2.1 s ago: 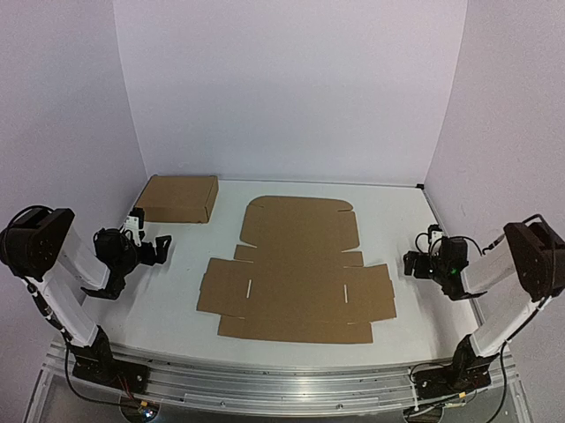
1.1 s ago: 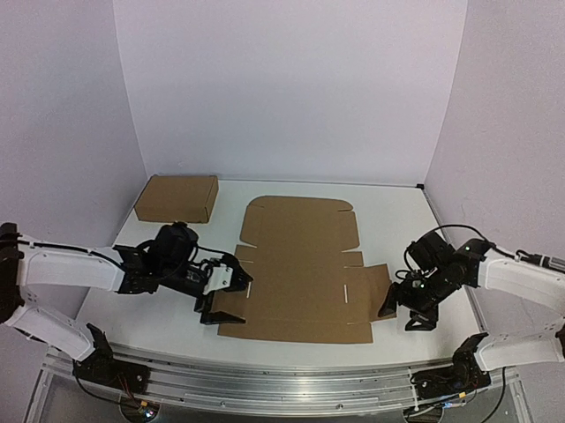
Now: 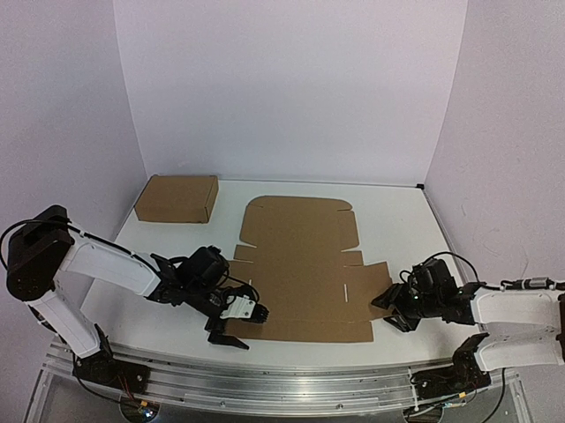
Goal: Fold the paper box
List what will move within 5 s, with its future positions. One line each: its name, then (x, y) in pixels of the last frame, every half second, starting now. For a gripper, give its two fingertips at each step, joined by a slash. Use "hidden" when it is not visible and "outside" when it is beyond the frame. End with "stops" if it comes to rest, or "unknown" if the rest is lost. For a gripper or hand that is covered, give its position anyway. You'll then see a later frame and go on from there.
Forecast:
brown cardboard box blank: (297, 273) (293, 268) (294, 263) (296, 259) (287, 260) (287, 264) (291, 265) (297, 263) (305, 260) (311, 258) (310, 262)
robot's left gripper: (260, 311)/(248, 347) (271, 309)/(258, 347) (276, 285)/(271, 321) (274, 302)/(274, 303) (278, 305)/(278, 306) (275, 311)/(275, 312) (276, 313)/(276, 314) (275, 312)/(275, 313) (269, 255)/(272, 285) (231, 263)/(238, 280) (230, 264)/(236, 280)
robot's right gripper: (373, 301)/(385, 317) (373, 303)/(373, 304) (369, 300)/(369, 301) (369, 296)/(372, 300) (396, 272)/(411, 279) (358, 311)/(370, 305) (333, 312)/(347, 301) (322, 311)/(326, 307) (322, 301)/(323, 300) (325, 298)/(325, 298) (323, 304)/(324, 303)

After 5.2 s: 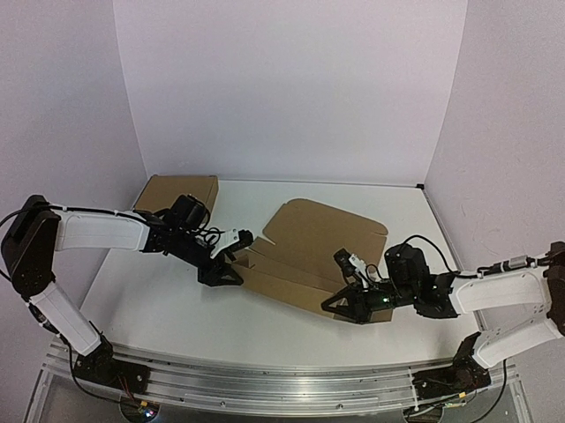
brown cardboard box blank: (310, 263) (291, 268) (289, 273) (295, 277) (296, 273) (296, 272) (298, 272) (300, 273) (301, 274) (300, 271) (299, 269)
robot's left gripper: (239, 268)/(241, 282) (237, 301)/(237, 302) (241, 314)/(240, 315) (247, 318)/(247, 319) (252, 315)/(252, 316) (253, 315)/(253, 316) (253, 314)/(252, 316) (244, 284)/(237, 307) (267, 298)/(263, 308) (267, 304)/(267, 305) (267, 304)/(267, 305)
robot's right gripper: (323, 305)/(324, 305) (322, 314)/(322, 313) (318, 326)/(318, 326) (321, 330)/(322, 329) (323, 298)/(339, 290) (296, 314)/(302, 302) (294, 314)/(295, 313) (294, 313)/(294, 313) (294, 313)/(294, 313) (294, 312)/(296, 312) (313, 271)/(315, 270)

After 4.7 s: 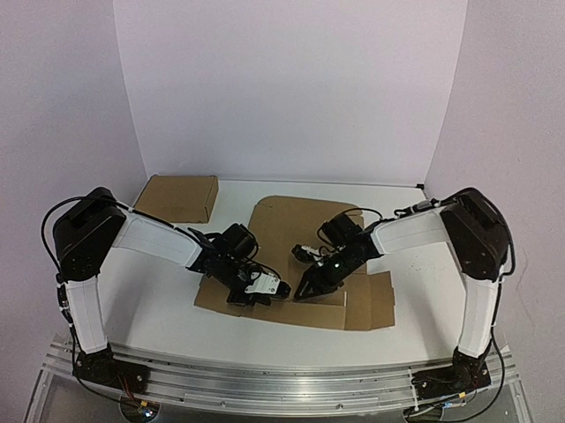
brown cardboard box blank: (299, 269) (297, 270) (288, 269) (283, 269) (283, 270) (283, 271) (283, 271) (283, 271) (283, 271) (281, 270) (279, 269)
robot's left gripper: (267, 304)/(267, 305) (266, 305)/(266, 306) (256, 308)/(255, 310) (245, 333)/(245, 334) (248, 323)/(248, 323) (245, 317)/(245, 317) stops
robot's right gripper: (297, 297)/(305, 295) (318, 308)/(319, 308) (318, 313)/(318, 313) (316, 312)/(316, 312) (318, 312)/(319, 312) (326, 309)/(326, 310) (331, 314)/(331, 315) (340, 231)/(364, 240) (329, 252)/(351, 261) (336, 250)/(344, 256) (323, 248)/(328, 251)

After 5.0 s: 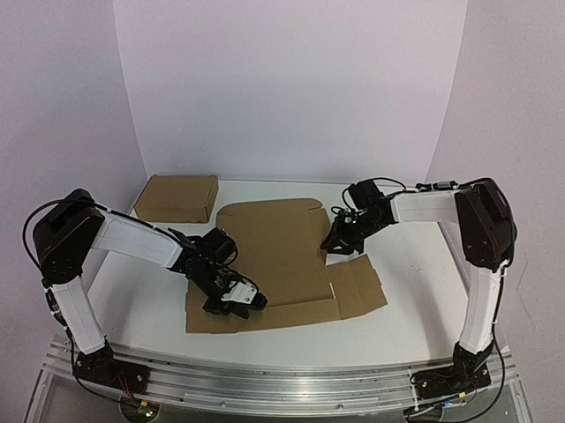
brown cardboard box blank: (279, 269) (275, 268) (273, 267) (274, 268) (281, 275) (282, 277) (287, 278) stops
robot's left gripper: (247, 316)/(246, 316) (247, 315)/(247, 315) (247, 315)/(247, 315) (249, 247)/(251, 255) (202, 264)/(213, 265) (216, 263)/(226, 264) (224, 267)/(229, 267) (250, 270)/(255, 270) (252, 277)/(257, 279) (253, 274)/(257, 277) (253, 272)/(257, 275)
robot's right gripper: (323, 247)/(328, 251) (306, 248)/(316, 255) (307, 252)/(310, 255) (311, 255)/(311, 256) (320, 270)/(321, 271) (322, 275)/(322, 275) (326, 275)/(326, 275) (327, 275)/(327, 275) (325, 275)/(325, 275) (323, 250)/(328, 252) (345, 219)/(361, 229)

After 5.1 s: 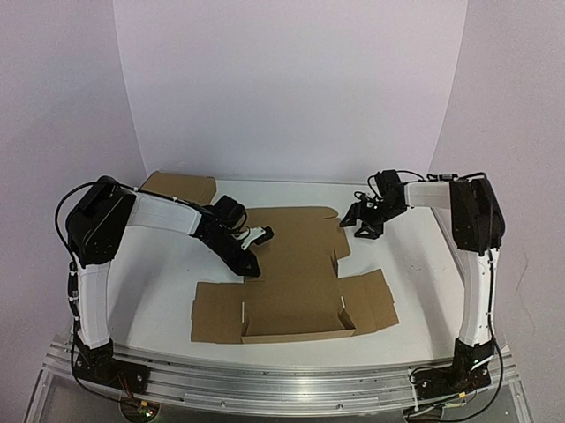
brown cardboard box blank: (290, 280) (293, 278) (295, 275) (293, 271) (293, 270) (291, 271) (285, 267) (281, 259) (288, 255) (288, 263) (287, 262)
robot's left gripper: (253, 272)/(257, 275) (253, 271)/(257, 276) (252, 194)/(261, 213) (259, 158)/(263, 184) (264, 189)/(265, 210) (264, 205)/(264, 206) (269, 196)/(268, 197) (267, 191)/(267, 192) (272, 200)/(272, 201) (274, 224)/(274, 225) (278, 230)/(278, 231)
robot's right gripper: (341, 225)/(355, 235) (333, 235)/(335, 236) (338, 224)/(339, 224) (339, 217)/(339, 217) (338, 212)/(338, 212) (336, 214)/(339, 213) (366, 216)/(383, 222) (372, 273)/(388, 286) (364, 297)/(376, 305) (363, 291)/(370, 296) (354, 275)/(371, 284)

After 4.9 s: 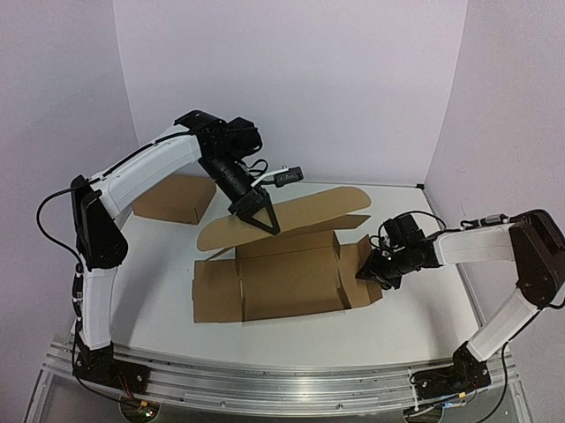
brown cardboard box blank: (286, 261) (293, 267) (296, 269) (299, 269) (295, 260) (294, 261) (294, 264) (293, 264) (291, 264) (285, 275) (282, 292)
robot's left gripper: (278, 232)/(278, 232) (278, 227)/(277, 227) (278, 224)/(278, 225) (267, 190)/(268, 212) (219, 215)/(230, 232) (238, 241)/(249, 252) (244, 227)/(251, 233) (246, 245)/(253, 250) (244, 254)/(244, 254) (235, 262)/(236, 262) (234, 263)/(234, 263)
robot's right gripper: (357, 276)/(366, 281) (361, 257)/(383, 246) (352, 239)/(363, 224) (357, 232)/(357, 232) (358, 227)/(359, 227) (358, 229)/(358, 228) (358, 235)/(358, 235) (357, 235)/(357, 235) (352, 234)/(353, 234) (348, 236)/(348, 237) (345, 262)/(346, 266)

